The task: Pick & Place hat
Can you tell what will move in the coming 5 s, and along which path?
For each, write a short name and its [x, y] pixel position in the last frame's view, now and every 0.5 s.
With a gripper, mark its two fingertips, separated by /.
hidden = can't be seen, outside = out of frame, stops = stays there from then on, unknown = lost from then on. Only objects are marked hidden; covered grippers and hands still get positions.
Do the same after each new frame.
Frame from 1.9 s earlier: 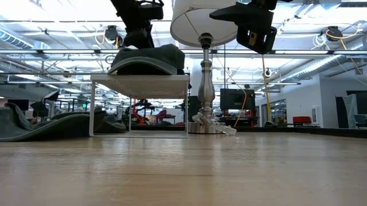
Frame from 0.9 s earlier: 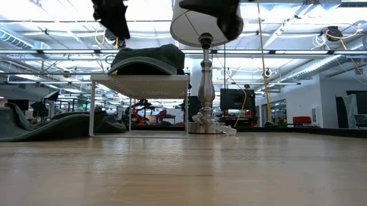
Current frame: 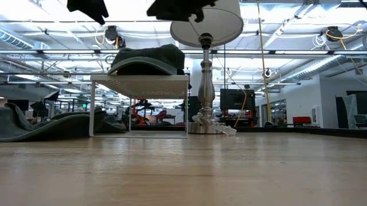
robot's left gripper: [105, 25]/[109, 18] [104, 23]/[107, 16] [104, 23]/[107, 16] [105, 22]/[107, 16] [104, 22]/[106, 16] [105, 22]/[106, 17] [92, 39]/[96, 34] [112, 63]/[116, 61] [128, 65]/[133, 63] [121, 59]/[125, 55] [85, 44]/[88, 37]
robot's right gripper: [148, 13]/[156, 17] [143, 37]/[151, 36] [150, 59]/[153, 59] [152, 68]/[153, 68] [156, 65]/[156, 65] [140, 39]/[140, 39] outside outside outside outside outside

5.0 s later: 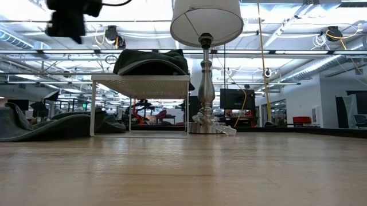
dark green cap: [44, 125] [44, 125] [44, 125] [44, 125] [44, 125] [44, 125] [42, 125] [34, 128] [31, 132] [30, 135] hidden
robot's left gripper: [85, 44]/[88, 37] [14, 42]/[22, 38] outside/[12, 43] outside outside outside outside outside outside outside outside

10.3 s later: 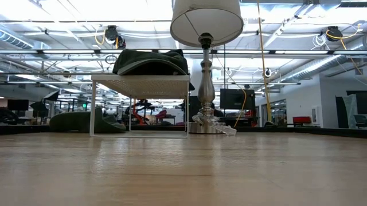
dark green cap: hidden hidden hidden [78, 10] [66, 21] [99, 15] [144, 25] [145, 24] [147, 31] [148, 43] [148, 48]
robot's left gripper: outside outside outside outside outside outside outside outside outside [152, 23]/[152, 23] [151, 32]/[151, 32]

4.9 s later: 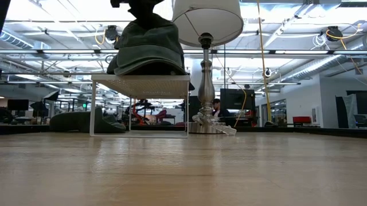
robot's left gripper: [152, 32]/[151, 32] [148, 36]/[148, 36] [151, 51]/[150, 51] [150, 49]/[146, 51] [143, 27]/[139, 27] [105, 22]/[104, 17] [91, 19]/[92, 8] [79, 50]/[79, 50] [73, 62]/[88, 61] [62, 67]/[82, 63] [69, 87]/[81, 82]

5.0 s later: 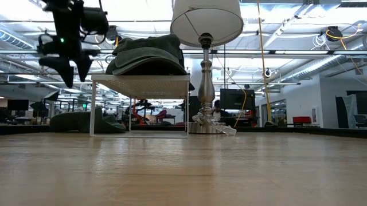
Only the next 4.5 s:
dark green cap: [86, 122] [86, 122] [86, 122] [90, 113] [96, 72] [100, 32] hidden hidden hidden hidden
robot's left gripper: [69, 87]/[81, 82] [63, 110]/[78, 104] [59, 128]/[72, 120] [81, 119]/[81, 119] [83, 83]/[83, 82] [88, 14]/[88, 14] outside outside outside outside

